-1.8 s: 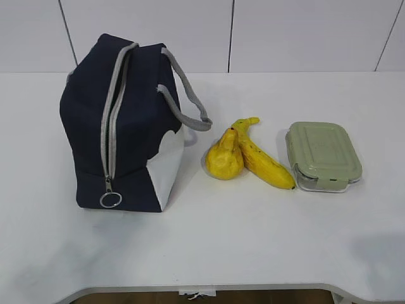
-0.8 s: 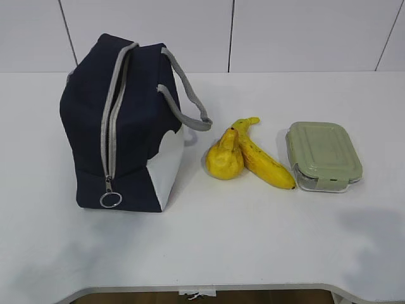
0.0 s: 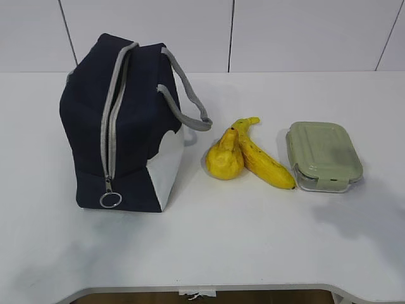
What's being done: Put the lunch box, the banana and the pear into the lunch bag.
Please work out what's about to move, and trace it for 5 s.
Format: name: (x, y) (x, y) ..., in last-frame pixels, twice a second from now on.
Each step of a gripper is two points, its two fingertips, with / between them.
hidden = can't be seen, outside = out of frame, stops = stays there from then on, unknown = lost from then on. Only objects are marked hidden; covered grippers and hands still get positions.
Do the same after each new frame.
robot's right gripper: outside (403, 166)/outside outside (390, 149)/(402, 163) (390, 135)/(401, 148) (389, 132)/(401, 146) (387, 122)/(398, 137) (387, 131)/(403, 152) (377, 142)/(394, 165) (359, 149)/(374, 170) (347, 144)/(360, 163)

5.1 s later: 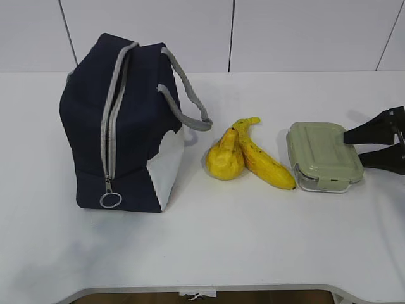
clear lunch box with green lid: (324, 156) (319, 156) (317, 157) (314, 157) (308, 157) (304, 157) (306, 158) (308, 160) (316, 161) (324, 153) (333, 123)
robot's right gripper: (348, 142)/(360, 162) (333, 144)/(346, 162) (329, 146)/(341, 163) (324, 145)/(337, 163) (317, 152)/(329, 170) (319, 152)/(326, 164) (319, 152)/(326, 164) (324, 155)/(332, 167) (332, 154)/(342, 166) (338, 146)/(350, 159) (349, 115)/(361, 130)

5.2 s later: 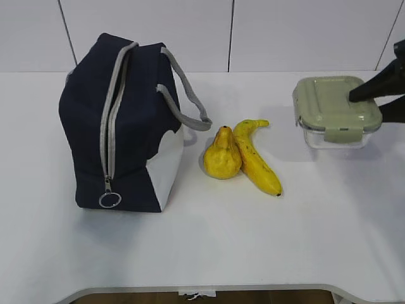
navy and white lunch bag: (123, 127) (123, 127) (123, 127) (124, 127) (126, 126) (132, 125) (137, 125) (138, 126) (136, 126) (135, 129) (135, 133)
clear lunch box with green lid: (336, 111) (332, 51) (298, 31) (230, 32) (194, 26) (171, 42) (173, 75) (175, 96) (157, 102) (150, 109) (147, 118)
robot's left gripper: outside outside (13, 98)/(33, 94) (60, 89)/(77, 84) (82, 96)/(83, 96) (96, 86)/(96, 86) (97, 86)/(97, 86) (98, 86)/(98, 86) (98, 87)/(98, 87) (98, 88)/(98, 88) (96, 95)/(96, 95)
robot's right gripper: (352, 99)/(363, 116) (354, 38)/(361, 61) (313, 16)/(317, 42) (249, 11)/(256, 38) (216, 13)/(224, 39) (199, 14)/(209, 39) (193, 80)/(204, 97) (183, 77)/(198, 90) (170, 89)/(185, 100) (158, 96)/(172, 107) (162, 122)/(175, 131)

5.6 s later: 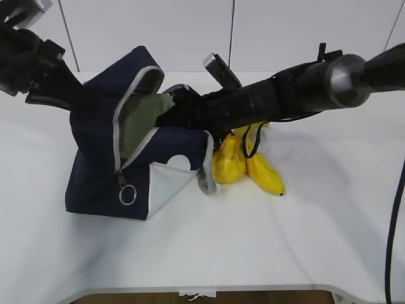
clear lunch box with green lid: (144, 129) (142, 130) (140, 131) (139, 131) (138, 131) stops
yellow banana: (256, 158) (256, 158) (256, 158) (256, 158) (256, 158) (256, 158) (256, 159) (256, 159) (257, 159) (262, 147) (271, 127)
robot's left gripper: (95, 110)/(95, 110) (96, 112)/(96, 112) (96, 114)/(96, 114) (95, 115)/(95, 115) (93, 117)/(93, 117) stops
robot's right gripper: (163, 124)/(177, 134) (158, 122)/(177, 134) (165, 113)/(187, 120) (183, 86)/(207, 90) (224, 81)/(251, 80) (238, 110)/(265, 107) (235, 137)/(260, 134) (231, 145)/(253, 143) (231, 145)/(251, 144) (233, 148)/(251, 147) (245, 129)/(259, 126)

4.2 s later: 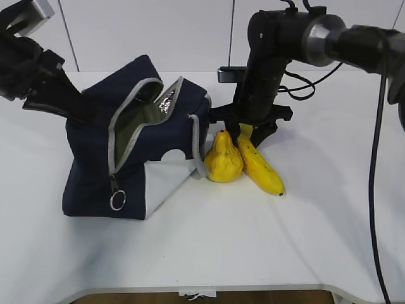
navy and white lunch bag: (133, 141) (133, 141) (133, 141) (134, 139) (137, 137) (139, 136) (140, 137) (138, 138) (131, 141) (124, 143) (124, 143)
clear lunch box with green lid: (135, 133) (135, 133) (135, 133) (138, 132) (143, 132) (145, 133) (146, 133) (143, 134) (134, 136) (125, 138) (125, 138)
yellow banana: (257, 160) (265, 139) (274, 118) (233, 86) (181, 85) (157, 103) (155, 118) (154, 122) (149, 120) (144, 118) (144, 118)
robot's left gripper: (92, 117)/(92, 117) (92, 117)/(92, 117) (93, 117)/(93, 117) (103, 107)/(103, 107) (112, 93)/(112, 93) (113, 92)/(113, 92) (114, 89)/(114, 89) (108, 97)/(108, 97) (74, 115)/(74, 115) (68, 121)/(69, 121) (69, 121)/(69, 121)
robot's right gripper: (231, 147)/(252, 146) (238, 147)/(252, 146) (250, 107)/(264, 104) (207, 53)/(223, 58) (159, 59)/(173, 69) (145, 59)/(156, 71) (145, 95)/(163, 109) (152, 64)/(179, 77) (212, 82)/(242, 82) (236, 96)/(267, 92) (224, 136)/(253, 134)

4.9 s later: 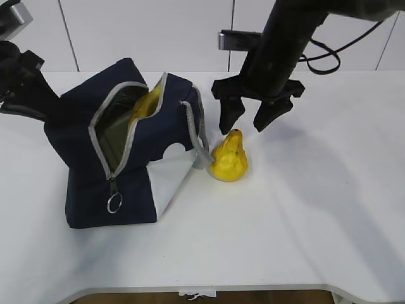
yellow pear: (229, 158) (229, 158) (229, 158) (236, 141) (235, 103) (166, 83) (143, 96) (125, 123) (120, 146) stops
robot's left gripper: (69, 121)/(69, 121) (70, 120)/(70, 120) (70, 120)/(70, 120) (70, 120)/(70, 120) (70, 120)/(70, 120) (71, 120)/(71, 120) (80, 112)/(80, 112) (87, 103)/(87, 103) stops
robot's right gripper: (225, 130)/(255, 128) (222, 149)/(248, 148) (226, 148)/(243, 148) (229, 147)/(244, 146) (239, 88)/(255, 87) (168, 62)/(184, 71) (151, 86)/(166, 94) (113, 84)/(139, 96) (156, 68)/(187, 71) (178, 98)/(208, 98) (194, 110)/(195, 110)

